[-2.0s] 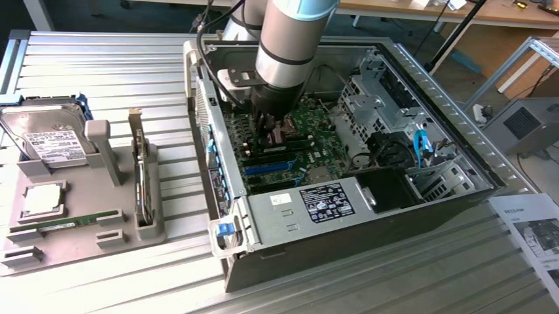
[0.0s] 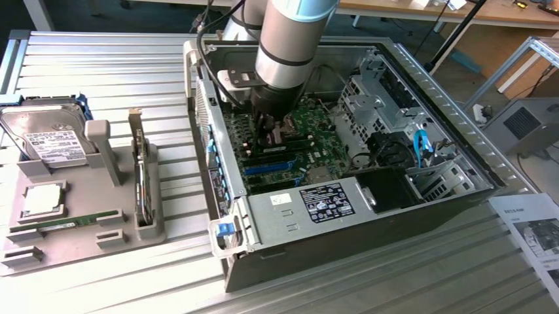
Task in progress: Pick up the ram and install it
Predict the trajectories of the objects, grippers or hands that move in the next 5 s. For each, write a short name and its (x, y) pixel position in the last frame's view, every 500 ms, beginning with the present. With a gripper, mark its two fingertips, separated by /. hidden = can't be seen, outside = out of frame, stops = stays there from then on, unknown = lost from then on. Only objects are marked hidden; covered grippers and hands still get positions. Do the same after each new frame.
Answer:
gripper: (260, 147)/(260, 147) (260, 147)/(260, 147) (260, 147)/(260, 147) (260, 147)/(260, 148) (261, 145)/(261, 145) (262, 143)/(262, 143) (262, 139)/(262, 140) (263, 136)/(263, 136) (264, 133)/(264, 133) stops

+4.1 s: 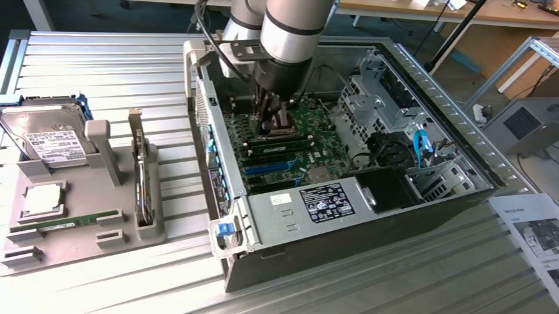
gripper: (264, 133)/(264, 133) (264, 130)/(265, 130) (265, 129)/(265, 130) (267, 129)/(267, 129) (274, 128)/(274, 128) (280, 128)/(280, 128) (284, 127)/(284, 127) (284, 127)/(284, 127) (284, 125)/(284, 126) (285, 122)/(285, 122) (286, 118)/(286, 118)

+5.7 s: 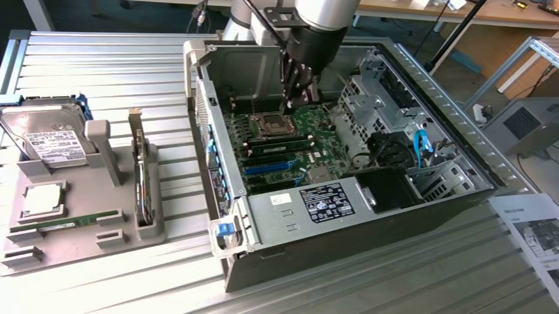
gripper: (288, 112)/(288, 112) (288, 108)/(288, 109) (289, 106)/(289, 106) (289, 105)/(289, 105) (289, 105)/(289, 105) (292, 104)/(292, 105) (295, 104)/(295, 104) stops

